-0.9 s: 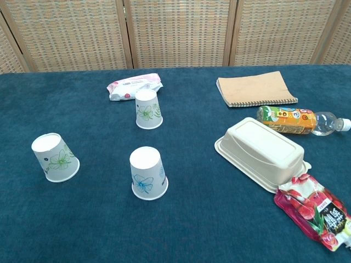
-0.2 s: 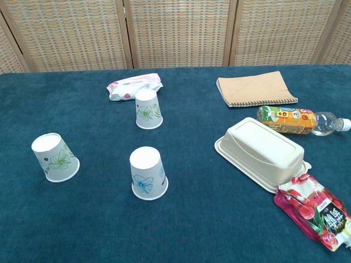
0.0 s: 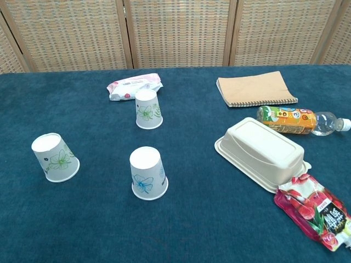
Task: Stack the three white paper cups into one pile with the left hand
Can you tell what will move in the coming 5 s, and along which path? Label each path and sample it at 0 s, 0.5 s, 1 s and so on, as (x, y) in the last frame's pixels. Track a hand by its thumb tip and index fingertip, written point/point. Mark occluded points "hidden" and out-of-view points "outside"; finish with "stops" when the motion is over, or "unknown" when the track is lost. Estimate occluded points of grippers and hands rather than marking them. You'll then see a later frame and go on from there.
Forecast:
white paper cup with green flowers: (56, 158) (56, 158) (56, 158) (56, 158) (56, 158) (55, 156) (75, 139) (108, 129) (132, 147) (145, 163) (148, 170)
left robot hand: outside outside outside (9, 158)/(41, 118) (27, 160)/(54, 126) (43, 152)/(63, 134) (60, 135)/(81, 115) (90, 124)/(113, 101) (114, 136)/(140, 106) (113, 133)/(140, 90) (87, 97)/(110, 55)

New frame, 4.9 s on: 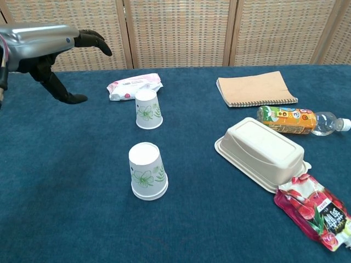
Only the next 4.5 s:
white paper cup with green flowers: (148, 110) (148, 110) (148, 110) (148, 110) (147, 111) (150, 102) (133, 101) (123, 117) (132, 136) (147, 167)
left robot hand: (86, 99)/(110, 55) (93, 89)/(110, 57) (117, 97)/(130, 69) (134, 106)/(145, 80) (139, 111)/(148, 88) (141, 103)/(150, 79) (119, 102)/(138, 75) (105, 118)/(130, 90) (115, 138)/(139, 110) (127, 145)/(164, 98)

